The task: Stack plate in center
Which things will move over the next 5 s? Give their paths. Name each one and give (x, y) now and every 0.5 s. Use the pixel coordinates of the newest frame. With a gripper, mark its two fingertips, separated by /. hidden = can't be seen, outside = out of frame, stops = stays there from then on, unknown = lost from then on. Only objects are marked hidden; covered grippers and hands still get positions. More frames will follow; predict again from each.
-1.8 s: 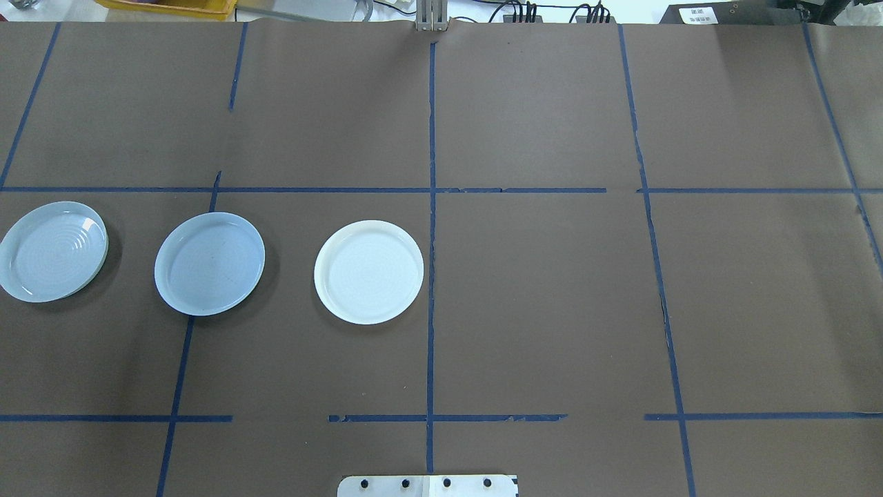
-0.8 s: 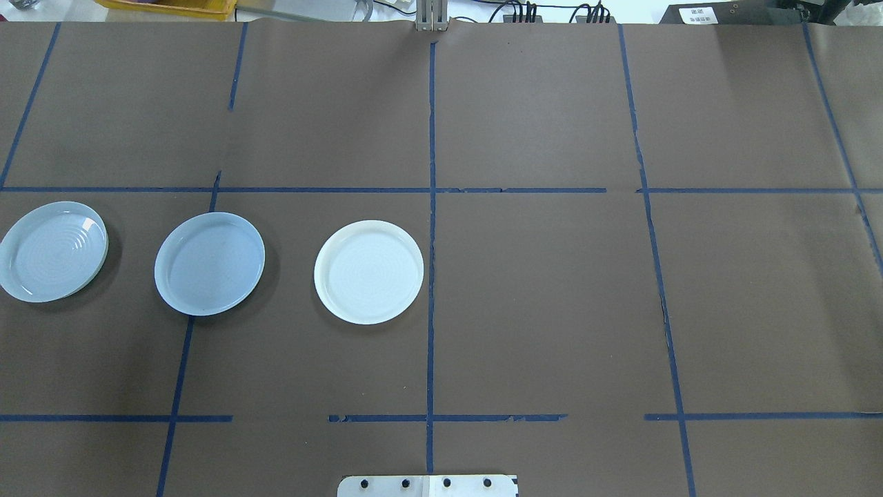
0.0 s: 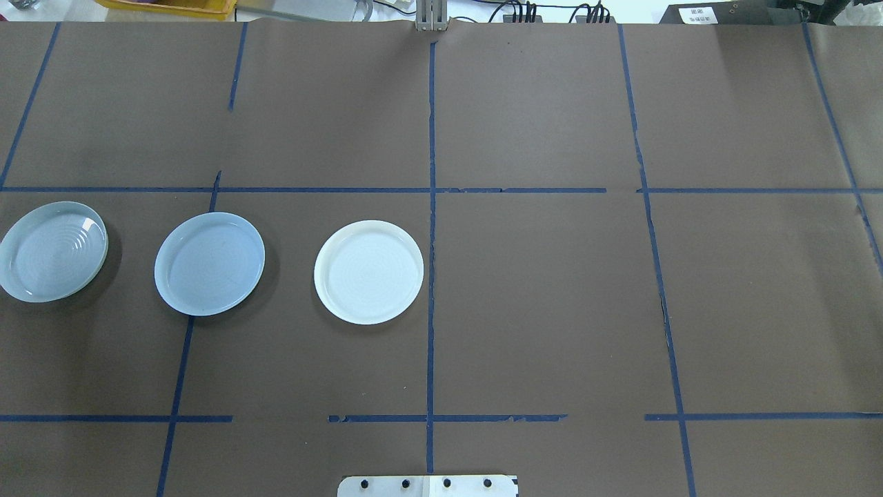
light blue plate: (52, 251) (52, 251) (53, 251) (59, 254) (78, 253) (108, 223) (166, 233) (196, 251) (207, 262) stops
gripper: outside outside (16, 251)/(1, 263) (17, 254)/(10, 259) (34, 252)/(27, 256) (63, 229)/(57, 234) (119, 243)/(113, 247) (152, 255)/(140, 262) (188, 248)/(151, 266) (265, 256)/(221, 278) (329, 274)/(287, 296)

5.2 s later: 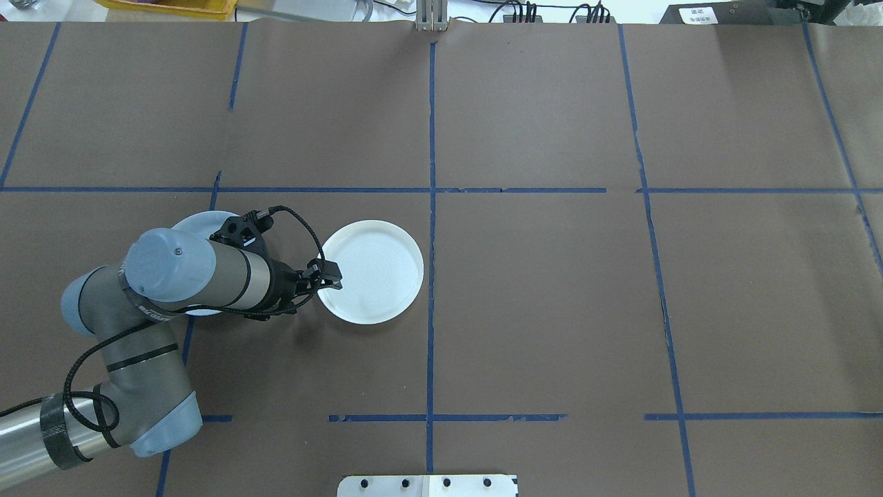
white plate: (368, 272) (368, 272) (375, 280) (351, 268) (263, 262) (214, 256) (207, 264) stops
gripper: (342, 283)/(305, 304) (342, 291)/(316, 304) (333, 299)/(328, 303) (302, 284)/(297, 288) (213, 266)/(207, 270) (165, 257)/(160, 261) (159, 263)/(153, 267) (137, 248)/(118, 254) (94, 219)/(53, 228) outside outside

